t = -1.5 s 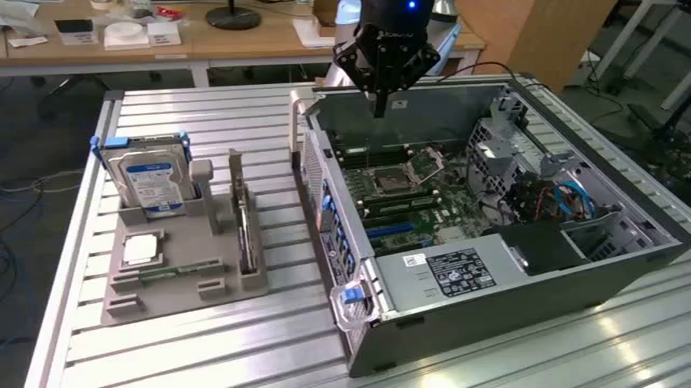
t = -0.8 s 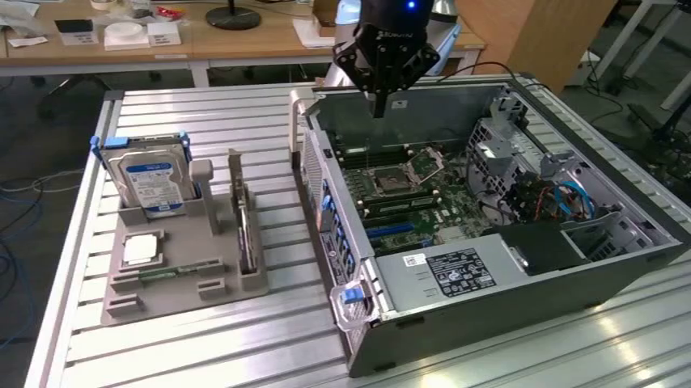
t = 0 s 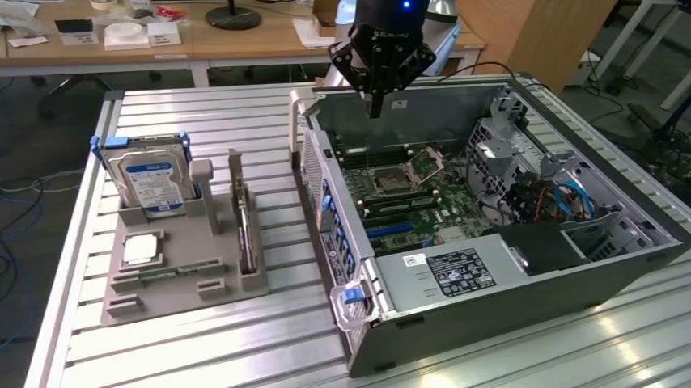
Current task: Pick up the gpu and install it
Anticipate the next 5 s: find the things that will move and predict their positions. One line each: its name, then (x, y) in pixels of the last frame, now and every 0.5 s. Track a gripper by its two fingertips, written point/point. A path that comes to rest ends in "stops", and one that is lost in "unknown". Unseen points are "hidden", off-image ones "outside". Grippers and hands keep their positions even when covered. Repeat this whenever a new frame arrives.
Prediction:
gripper: (372, 112)/(371, 112) (368, 113)/(368, 113) (365, 113)/(365, 113) (362, 113)/(361, 113) (358, 113)/(357, 113) (354, 114)/(353, 114) (349, 114)/(349, 114) (345, 114)/(345, 114) (341, 115)/(341, 115) (337, 115)/(337, 115) (333, 115)/(333, 115)

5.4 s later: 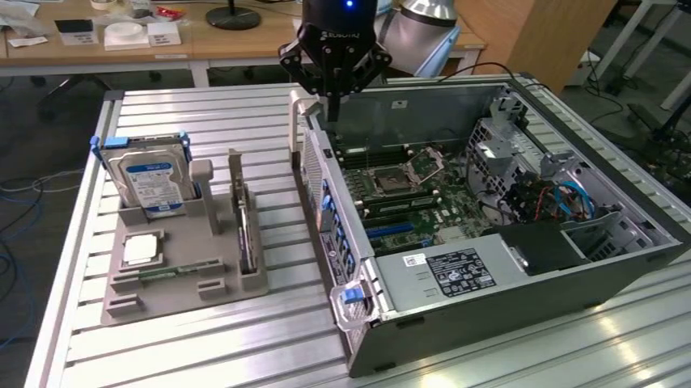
gripper: (330, 115)/(330, 115) (327, 116)/(326, 116) (323, 116)/(322, 116) (319, 116)/(318, 116) (316, 117)/(315, 117) (313, 117)/(313, 117) (310, 117)/(310, 117) (306, 117)/(305, 117) (300, 118)/(300, 118) (295, 118)/(295, 118) (291, 119)/(291, 119)

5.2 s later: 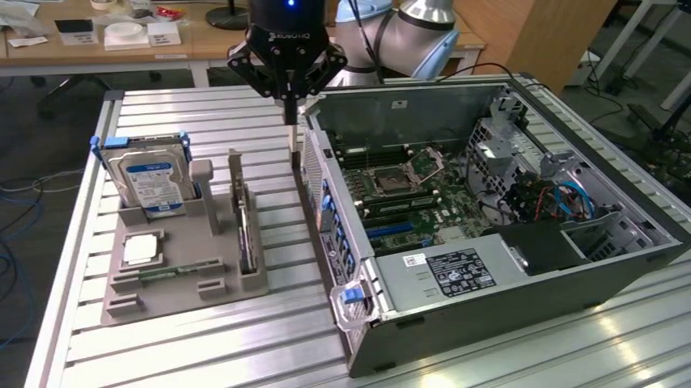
gripper: (289, 119)/(289, 119) (284, 119)/(284, 119) (276, 120)/(275, 120) (270, 121)/(270, 121) (268, 121)/(267, 121) (264, 121)/(264, 121) (253, 122)/(252, 122) (243, 125)/(243, 125) (236, 127)/(236, 127) stops

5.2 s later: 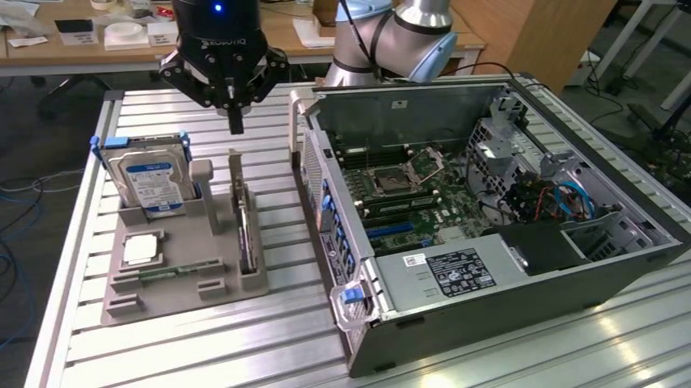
gripper: (236, 127)/(235, 127) (239, 127)/(233, 128) (248, 126)/(223, 128) (254, 125)/(215, 129) (254, 128)/(206, 133) (255, 134)/(207, 138) (255, 139)/(208, 144) (255, 144)/(209, 149) (256, 151)/(210, 156) (256, 159)/(211, 164) (257, 166)/(212, 171)

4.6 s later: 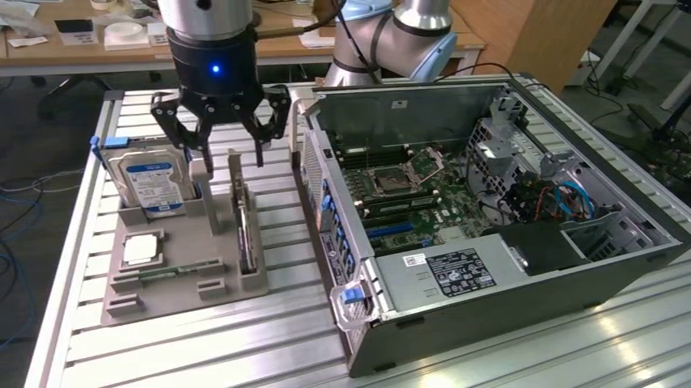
gripper: (256, 160)/(211, 165) (257, 168)/(212, 172) (257, 174)/(213, 178) (257, 179)/(213, 184) (257, 184)/(213, 189) (256, 189)/(213, 194) (256, 196)/(214, 201) (257, 200)/(214, 205) (257, 205)/(215, 210) (257, 210)/(216, 215) (258, 213)/(217, 219)

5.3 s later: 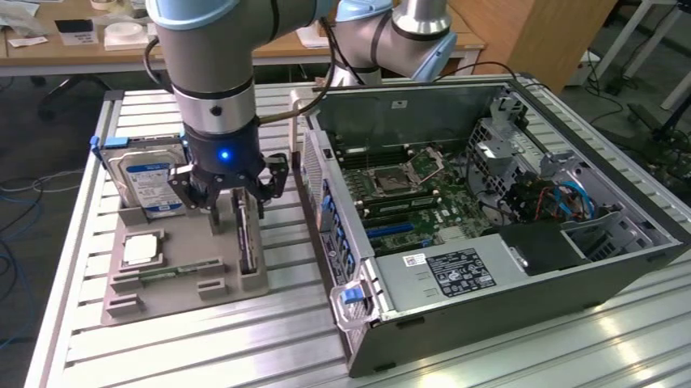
gripper: (258, 214)/(217, 219) (258, 215)/(217, 220) (258, 219)/(218, 224) (258, 223)/(219, 228) (259, 226)/(220, 232) (259, 229)/(221, 234) (259, 231)/(221, 236) (259, 231)/(221, 236) (259, 231)/(221, 237) (254, 233)/(226, 237) (253, 234)/(228, 238)

